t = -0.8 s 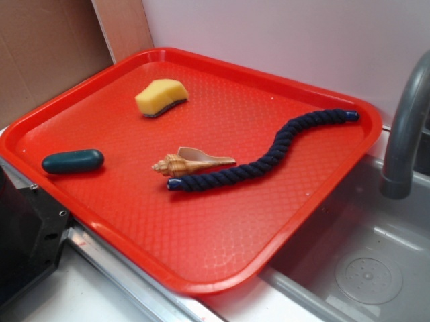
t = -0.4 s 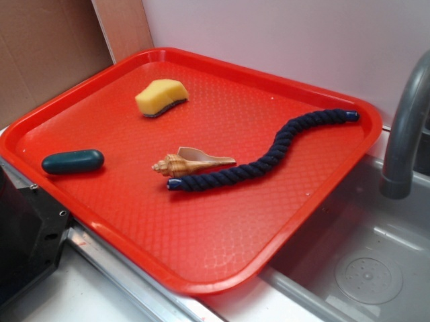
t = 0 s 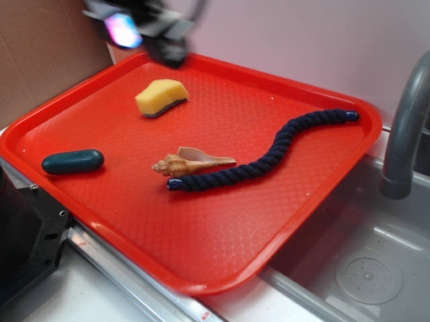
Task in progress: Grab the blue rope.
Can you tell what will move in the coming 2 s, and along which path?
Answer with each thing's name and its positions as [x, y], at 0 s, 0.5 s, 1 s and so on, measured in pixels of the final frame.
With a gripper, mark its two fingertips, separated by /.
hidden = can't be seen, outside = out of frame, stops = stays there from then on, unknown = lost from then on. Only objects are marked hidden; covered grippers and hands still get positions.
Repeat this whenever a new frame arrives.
blue rope: [274, 154] [274, 154] [274, 154] [225, 117] [196, 94]
robot's right gripper: [145, 54]/[184, 67] [246, 140]/[290, 151] [268, 149]/[307, 166] [242, 147]/[260, 158] [145, 48]/[163, 49]

